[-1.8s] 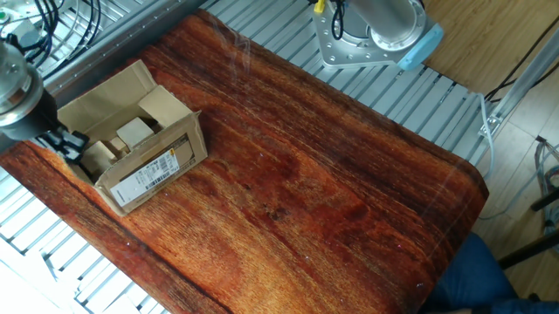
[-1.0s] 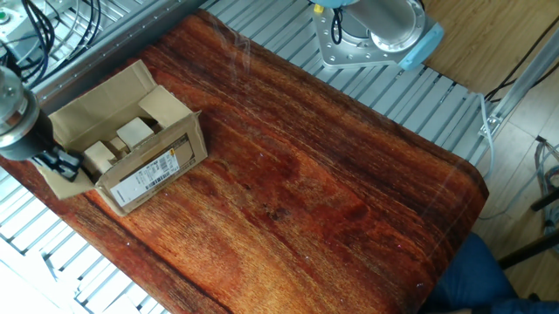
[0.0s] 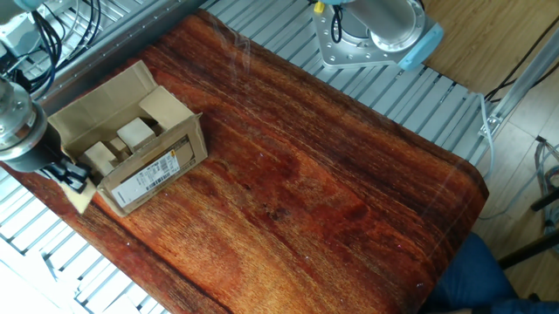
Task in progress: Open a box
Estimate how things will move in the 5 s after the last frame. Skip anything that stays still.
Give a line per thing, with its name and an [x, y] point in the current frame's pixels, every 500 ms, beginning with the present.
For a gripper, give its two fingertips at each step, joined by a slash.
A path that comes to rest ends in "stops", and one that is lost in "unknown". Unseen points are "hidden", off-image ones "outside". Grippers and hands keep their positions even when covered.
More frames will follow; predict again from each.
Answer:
gripper: [79, 187]/[78, 187] [80, 187]/[80, 187] [74, 176]/[74, 176] [81, 163]/[81, 163] [99, 149]/[99, 149] [120, 139]/[120, 138] [135, 143]/[135, 143] [147, 140]/[146, 140] [153, 134]/[153, 134] [143, 130]/[143, 130] [136, 130]/[136, 130]

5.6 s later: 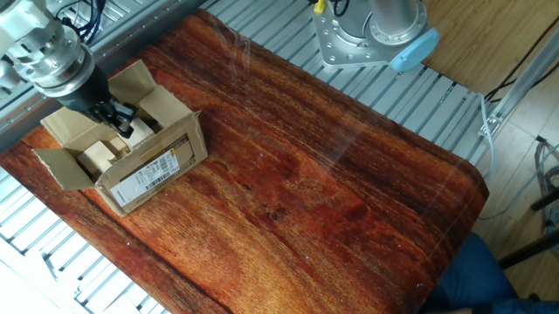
gripper: [128, 133]/[128, 133] [130, 140]/[129, 139] [141, 145]/[141, 145] [156, 139]/[155, 139] [162, 131]/[162, 131] [163, 120]/[163, 120] [168, 109]/[167, 109] [177, 99]/[176, 99] [181, 97]/[180, 97] [184, 97]/[183, 97] [187, 103]/[186, 103]

